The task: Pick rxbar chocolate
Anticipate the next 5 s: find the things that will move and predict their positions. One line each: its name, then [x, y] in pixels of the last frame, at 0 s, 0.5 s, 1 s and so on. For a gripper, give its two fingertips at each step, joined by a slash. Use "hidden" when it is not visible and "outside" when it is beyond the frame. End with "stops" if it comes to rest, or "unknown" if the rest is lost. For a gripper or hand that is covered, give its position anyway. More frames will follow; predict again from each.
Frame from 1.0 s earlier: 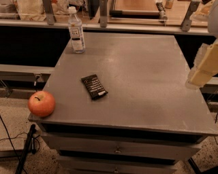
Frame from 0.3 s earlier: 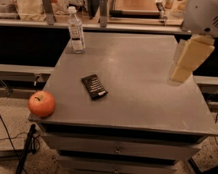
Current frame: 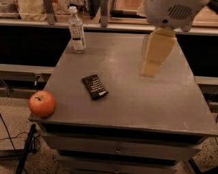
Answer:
black chocolate RXBAR: [94, 87] [94, 87] [94, 87] [94, 87] [94, 87] [94, 87] [94, 87] [94, 87] [94, 85] [94, 82] [94, 80]
robot gripper: [146, 79]/[138, 14] [124, 78]/[121, 15] [114, 81]/[117, 23] [110, 87]/[118, 37] [103, 95]/[117, 55] [99, 98]/[114, 66] [94, 99]/[110, 71] [92, 100]/[110, 74] [93, 100]/[109, 75] [96, 96]/[106, 76] [94, 96]/[107, 73]

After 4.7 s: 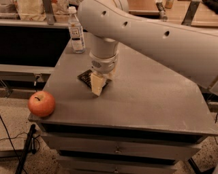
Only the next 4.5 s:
black chocolate RXBAR: [94, 80] [93, 80] [93, 81] [93, 81] [93, 81] [92, 81] [92, 81] [92, 81] [92, 73] [93, 60]
robot gripper: [97, 94]/[105, 76] [92, 97]/[108, 71] [88, 96]/[108, 68] [85, 95]/[106, 67] [84, 96]/[105, 69] [87, 93]/[102, 72] [90, 91]/[100, 74] [92, 90]/[98, 76] [94, 82]/[99, 68] [95, 70]/[100, 56]

